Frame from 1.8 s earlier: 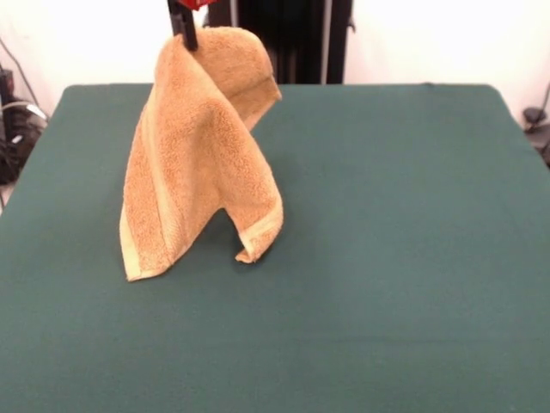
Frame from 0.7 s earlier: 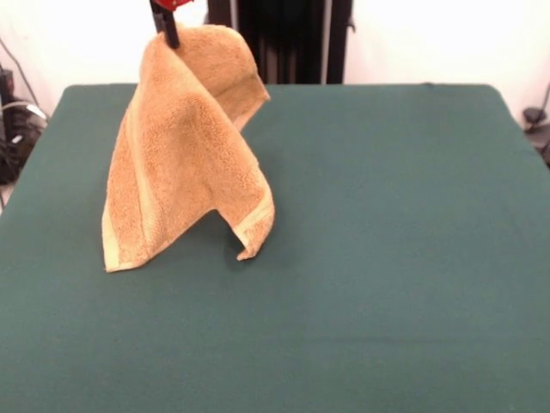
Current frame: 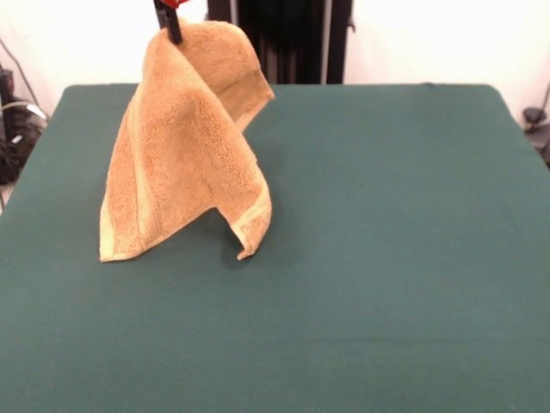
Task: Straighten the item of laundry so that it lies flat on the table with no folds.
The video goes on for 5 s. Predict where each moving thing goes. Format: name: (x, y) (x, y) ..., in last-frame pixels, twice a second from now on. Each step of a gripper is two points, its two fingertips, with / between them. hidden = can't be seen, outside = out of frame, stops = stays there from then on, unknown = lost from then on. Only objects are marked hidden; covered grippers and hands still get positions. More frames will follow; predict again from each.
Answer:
orange towel: (182, 140) (166, 120) (135, 105) (120, 125) (112, 138) stops
gripper: (172, 39)/(172, 39) (154, 23)/(154, 23) (116, 8)/(116, 8) (106, 8)/outside (106, 8)/outside (124, 17)/outside (154, 27)/(136, 10) (165, 34)/(147, 16) (170, 66)/(152, 50) (184, 95)/(166, 80) (194, 108)/(176, 94)

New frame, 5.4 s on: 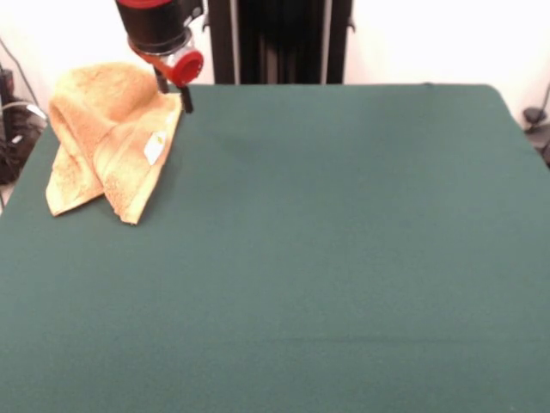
orange towel: (112, 138) (111, 137) (112, 138) (113, 143) (114, 143) (114, 144) (115, 144) (120, 146) (130, 150) (143, 154) (161, 157)
gripper: (184, 109)/(167, 94) (159, 102)/(143, 87) (154, 106)/(139, 92) (165, 121)/(149, 108) (164, 121)/(149, 108) (156, 114)/(156, 114) (156, 113)/(156, 113) (172, 118)/(172, 118) (189, 125)/(189, 125) (215, 128)/(215, 128) (250, 132)/(250, 132)

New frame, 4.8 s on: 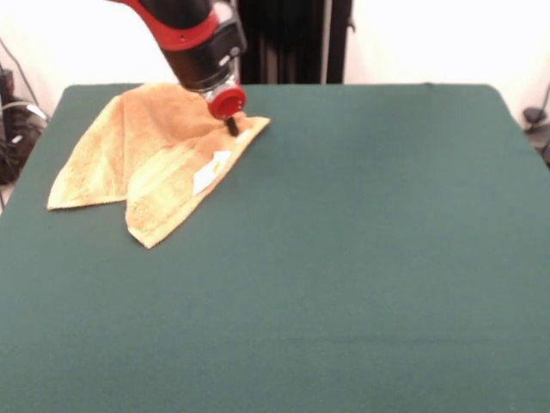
orange towel: (153, 156) (174, 158) (196, 160) (209, 163) (233, 169) (260, 171) (273, 176) stops
gripper: (236, 131)/(236, 131) (268, 134)/(268, 134) (289, 137)/(289, 137) (305, 140)/(305, 140) (333, 138)/(333, 138) (366, 127)/(366, 127) (383, 124)/(374, 119) (387, 127)/(369, 117) (370, 129)/(351, 120) (294, 113)/(273, 103) (238, 109)/(218, 98)

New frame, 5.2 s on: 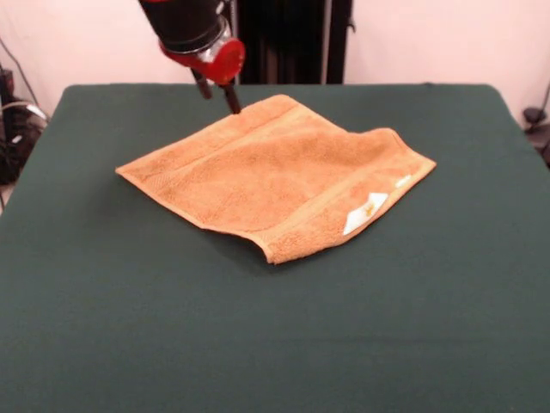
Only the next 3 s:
gripper: (232, 110)/(212, 99) (229, 97)/(210, 83) (261, 73)/(242, 58) (286, 74)/(269, 59) (266, 95)/(251, 80) (242, 107)/(231, 92) (255, 108)/(244, 93)

